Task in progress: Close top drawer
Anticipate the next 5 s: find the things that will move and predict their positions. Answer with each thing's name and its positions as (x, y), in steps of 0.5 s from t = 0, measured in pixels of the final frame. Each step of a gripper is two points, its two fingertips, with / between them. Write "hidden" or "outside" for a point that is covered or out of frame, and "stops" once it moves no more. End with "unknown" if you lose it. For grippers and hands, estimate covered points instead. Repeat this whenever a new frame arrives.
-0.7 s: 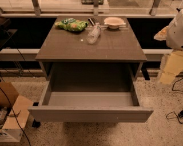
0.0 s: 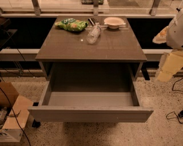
gray top drawer: (91, 94) (91, 94) (91, 94) (91, 94) (91, 94) (91, 92) (91, 89) (91, 87) (91, 84) (91, 83) (91, 81)
robot gripper: (157, 82)/(153, 42) (149, 87)/(149, 61) (142, 92)/(144, 81) (134, 103)/(135, 95) (127, 115)/(126, 109) (120, 123)/(118, 119) (117, 123)/(115, 119) (116, 120)/(114, 116) (113, 113)/(111, 109) (111, 107)/(109, 103) (111, 101)/(109, 98)

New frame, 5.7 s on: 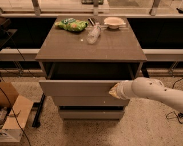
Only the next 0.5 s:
robot gripper: (110, 94)/(109, 92) (106, 93)/(110, 83)

